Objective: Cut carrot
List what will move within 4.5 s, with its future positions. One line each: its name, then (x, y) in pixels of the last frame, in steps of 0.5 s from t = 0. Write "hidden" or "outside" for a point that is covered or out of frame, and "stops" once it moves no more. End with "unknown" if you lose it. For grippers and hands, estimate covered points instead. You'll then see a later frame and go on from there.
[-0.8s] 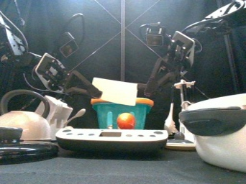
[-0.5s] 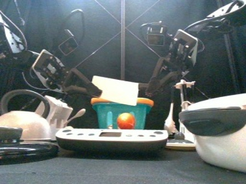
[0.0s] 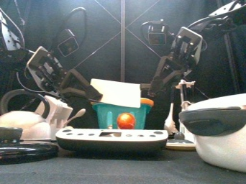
white toy cleaver with dark handle: (120, 93) (128, 90) (127, 91) (127, 93) (126, 99) (124, 100) (124, 100) (123, 105) (123, 108) (122, 114)
robot's left gripper: (80, 95) (88, 91) (87, 95) (87, 95) (86, 100) (85, 101) (85, 102) (84, 110) (82, 119) (84, 120)
robot's right gripper: (157, 84) (166, 79) (161, 83) (163, 86) (162, 93) (159, 92) (158, 91) (158, 96) (159, 99) (158, 105)

